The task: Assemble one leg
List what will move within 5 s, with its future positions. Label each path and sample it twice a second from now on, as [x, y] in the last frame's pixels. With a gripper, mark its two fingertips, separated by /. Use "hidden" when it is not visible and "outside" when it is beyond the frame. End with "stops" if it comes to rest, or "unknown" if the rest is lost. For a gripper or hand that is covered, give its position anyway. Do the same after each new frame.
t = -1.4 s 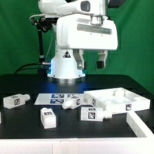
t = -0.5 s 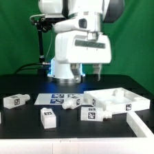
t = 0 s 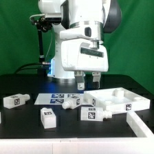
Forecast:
white table leg: [95, 114] [95, 114] [95, 114] [95, 114] [95, 114] [95, 114] [93, 114] [78, 104] [54, 102] [31, 107] [16, 110]
gripper: [83, 89]/[94, 88] [91, 93]/[103, 90] [102, 99]/[113, 96] [99, 103]/[104, 98] [99, 105]/[103, 100] [86, 116]/[90, 110] [86, 116]/[89, 112] [74, 107]/[76, 104] [31, 98]/[34, 94] [11, 111]/[15, 107] [7, 111]/[12, 107]

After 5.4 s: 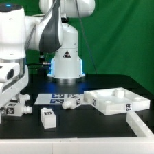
white square tabletop: [116, 101] [116, 101] [116, 101] [116, 101] [116, 101] [116, 101] [116, 101] [116, 101] [115, 101] [112, 92] [107, 82]
gripper: [5, 113]/[12, 106] [33, 93]/[45, 88] [56, 93]/[70, 89] [73, 93]/[89, 90] [75, 95]/[93, 92] [93, 98]/[107, 94] [91, 105]/[108, 102] [92, 106]/[107, 103] [99, 105]/[100, 104] [98, 96]/[100, 96] [80, 82]/[82, 82]

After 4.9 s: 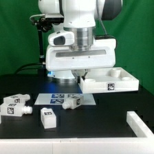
white square tabletop: [107, 80] [104, 88] [103, 97] [103, 107] [104, 118] [104, 122] [106, 125] [107, 127] stops
gripper: [80, 82]/[81, 82] [79, 85]/[80, 85] [69, 98]/[71, 98] [67, 104]/[69, 104] [68, 120]/[71, 120] [68, 125]/[70, 125] [69, 131]/[72, 131] [70, 132]/[72, 132] [61, 132]/[81, 132] [52, 117]/[79, 116] [47, 117]/[75, 114]

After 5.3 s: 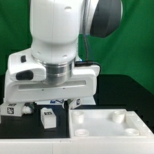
white table leg: [48, 118] [48, 118] [48, 118] [48, 118] [48, 118] [48, 115] [46, 109] [84, 95] [103, 97] [121, 98] [126, 102]
gripper: [37, 111]/[64, 109] [40, 111]/[65, 107] [33, 115]/[58, 112] [37, 115]/[61, 113] [35, 117]/[60, 116] [38, 118]/[54, 117] [41, 110]/[52, 109] [78, 92]/[90, 94] [89, 97]/[101, 98] [114, 90]/[127, 90] [120, 91]/[133, 90]

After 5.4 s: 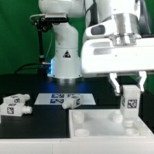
white table leg: [130, 105] [132, 109] [135, 113] [135, 117] [135, 117] [136, 117] [134, 117] [133, 117] stops
gripper: [121, 92]/[134, 92] [126, 100]/[139, 100] [129, 103]/[141, 102] [128, 107]/[140, 106] [127, 107]/[139, 106] [124, 104]/[152, 103] [121, 107]/[150, 106] [121, 109]/[146, 108] [128, 109]/[140, 108] [126, 108]/[140, 109] [122, 108]/[134, 111]

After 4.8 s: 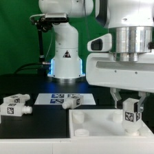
gripper: [123, 108]/[135, 110] [122, 108]/[131, 111] [125, 106]/[131, 110] [124, 107]/[151, 112] [120, 111]/[150, 111] [128, 111]/[142, 111] [130, 110]/[140, 113] [130, 109]/[140, 115] [126, 109]/[151, 116] [124, 112]/outside [128, 113]/[148, 114]

